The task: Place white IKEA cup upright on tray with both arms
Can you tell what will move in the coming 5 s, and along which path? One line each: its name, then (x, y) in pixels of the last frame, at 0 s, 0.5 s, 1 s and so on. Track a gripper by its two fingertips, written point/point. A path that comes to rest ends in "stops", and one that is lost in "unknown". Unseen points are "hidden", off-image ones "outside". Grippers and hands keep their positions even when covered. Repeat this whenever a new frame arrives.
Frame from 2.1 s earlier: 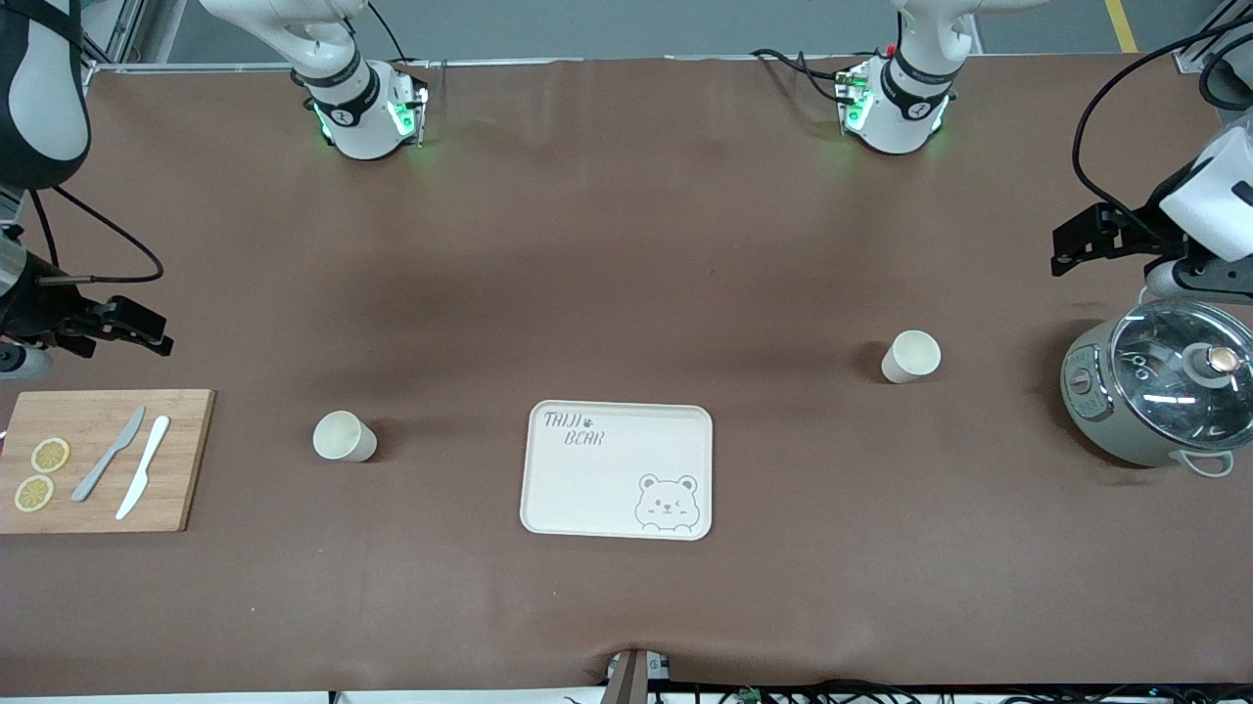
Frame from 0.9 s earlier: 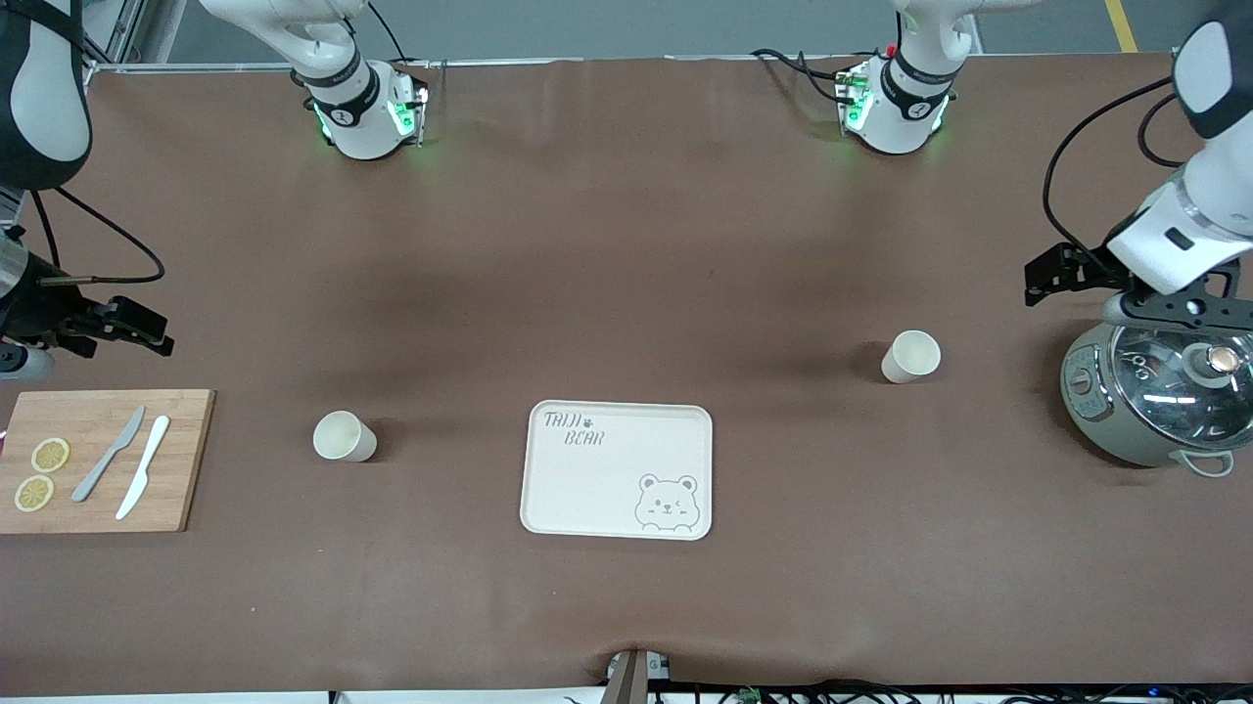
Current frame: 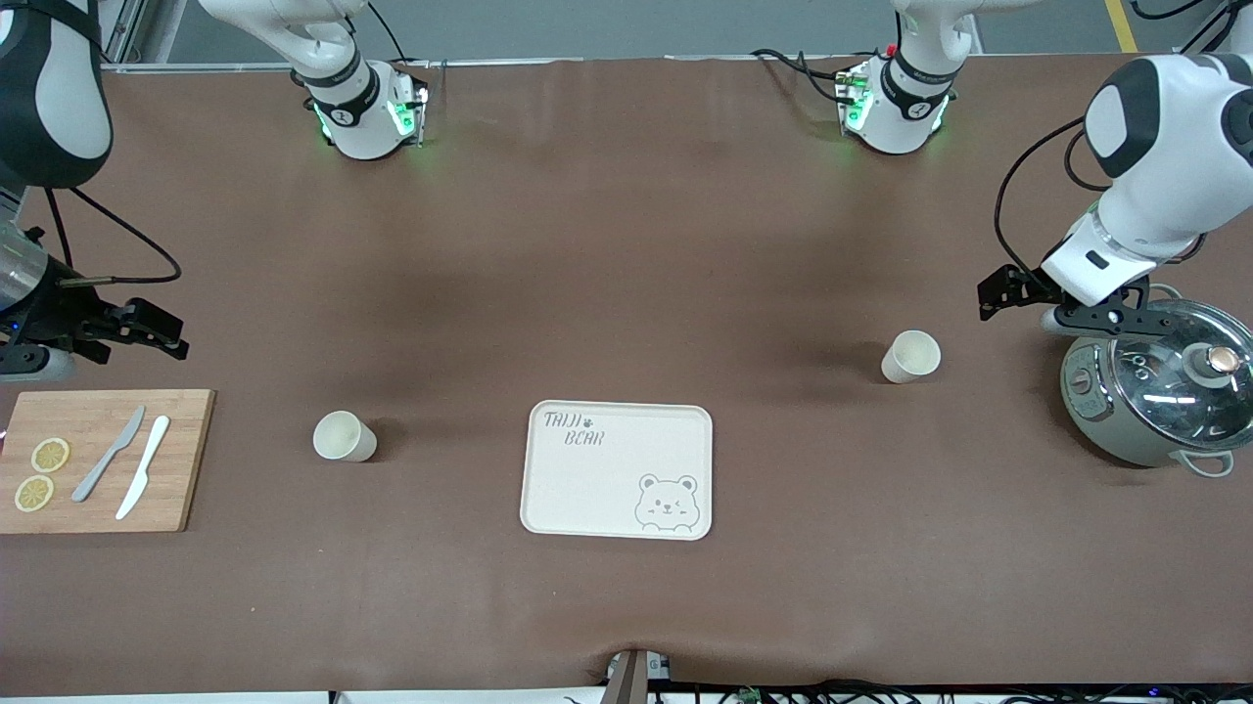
white cup: (910, 356) (910, 356) (910, 356) (910, 356) (910, 356) (910, 356) (912, 361) (913, 366) (913, 372) (872, 384) (831, 396)
robot's left gripper: (981, 315)/(1045, 321) (957, 322)/(1017, 327) (926, 337)/(981, 343) (912, 354)/(965, 360) (904, 361)/(956, 369) (903, 362)/(955, 370) (924, 370)/(948, 374) (929, 373)/(932, 374) (930, 378)/(933, 378) (911, 401)/(914, 401) (859, 407)/(862, 407)
robot's right gripper: (112, 357)/(183, 353) (129, 373)/(199, 368) (153, 388)/(220, 383) (178, 396)/(243, 391) (206, 399)/(268, 393) (220, 407)/(280, 401) (239, 422)/(298, 416) (254, 438)/(311, 431) (274, 444)/(330, 437) (289, 439)/(344, 432) (295, 437)/(349, 429)

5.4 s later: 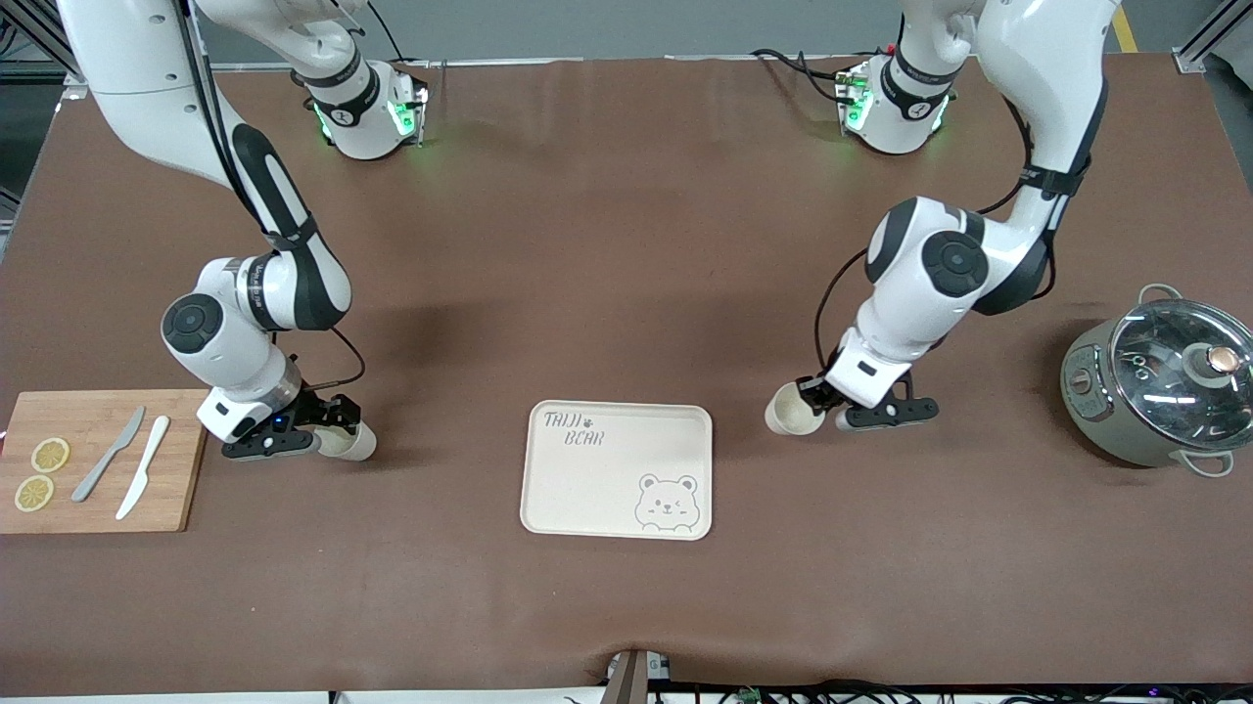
white cup: (345, 436) (348, 433) (351, 431) (354, 428) (353, 427) (350, 424) (341, 416) (332, 408) (396, 401) (470, 396) (526, 416)
white cup: (795, 407) (759, 415) (723, 423) (689, 431) (681, 436) stops
robot's left gripper: (812, 410)/(815, 410) (751, 418)/(754, 418) (716, 420)/(718, 420) (704, 428)/(707, 427) (698, 436)/(701, 435) (694, 438)/(696, 438) (691, 441)/(702, 437) (674, 446)/(720, 431) (701, 446)/(753, 425) (753, 449)/(810, 430) (816, 453)/(876, 440)
robot's right gripper: (298, 437)/(351, 430) (323, 438)/(348, 434) (334, 437)/(339, 436) (335, 437)/(338, 436) (335, 437)/(337, 436) (332, 436)/(335, 436) (332, 436)/(334, 436) (315, 416)/(318, 416) (371, 407)/(373, 407) (456, 395)/(458, 395) (512, 416)/(514, 416)

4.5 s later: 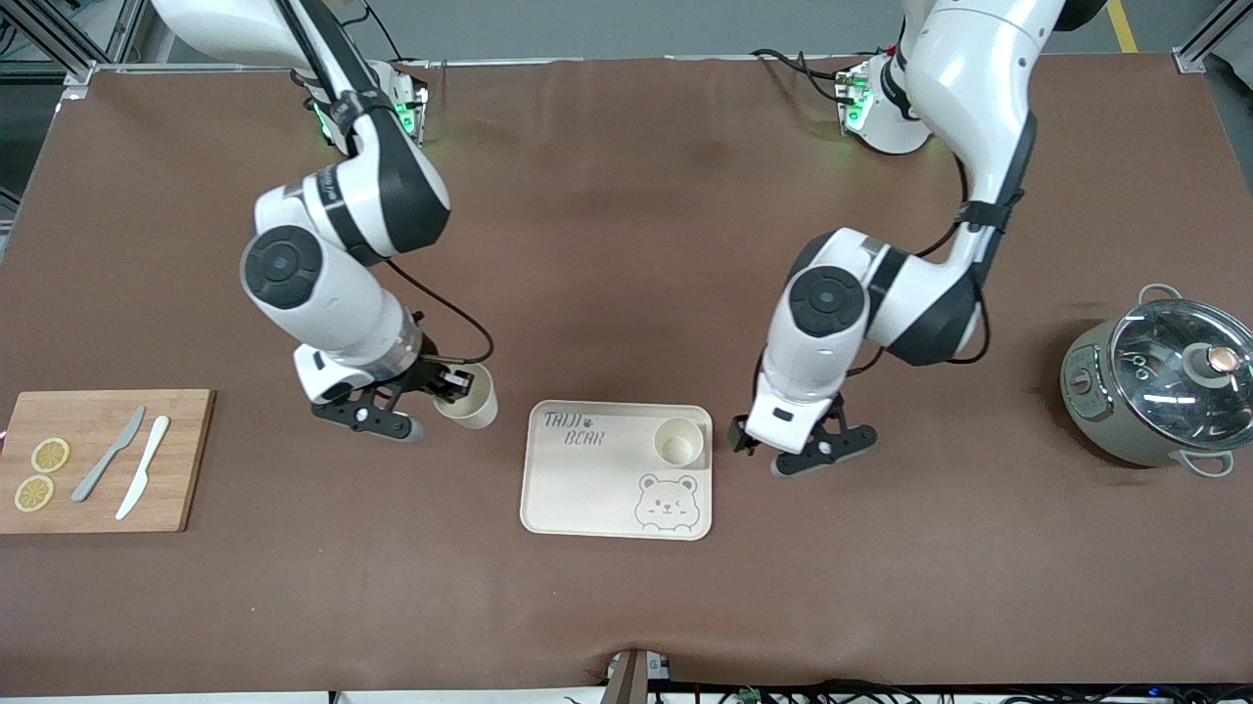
white cup: (466, 395) (523, 415) (559, 427) (574, 431) (585, 435) (587, 438) stops
robot's left gripper: (749, 449)/(805, 429) (812, 454)/(872, 440) (905, 432)/(972, 425) (972, 390)/(1045, 385) (1010, 317)/(1090, 313) (1034, 274)/(1115, 272) (1084, 257)/(1171, 262) (1078, 267)/(1164, 272) (1077, 270)/(1163, 277) (1097, 267)/(1186, 279) (1094, 267)/(1181, 275)
robot's right gripper: (451, 395)/(454, 396) (509, 414)/(511, 415) (543, 430)/(545, 430) (556, 436)/(558, 437) (569, 436)/(571, 437) (571, 438)/(573, 439) (566, 438)/(575, 441) (544, 431)/(589, 446) (543, 434)/(592, 448) (536, 415)/(589, 431) (480, 359)/(541, 375)

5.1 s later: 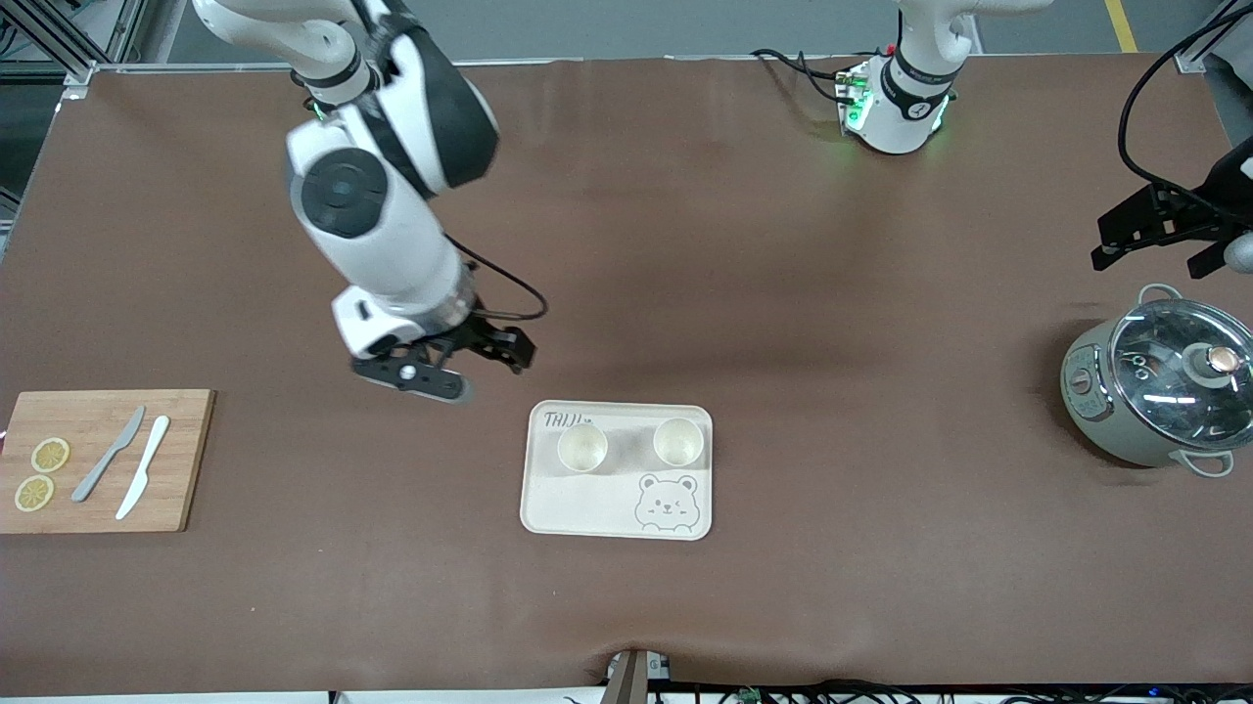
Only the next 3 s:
robot's right gripper: (454, 351)/(517, 366) (290, 338)/(359, 347) (127, 346)/(199, 352) (92, 366)/(166, 373) (83, 373)/(156, 380) (74, 374)/(148, 378) unknown

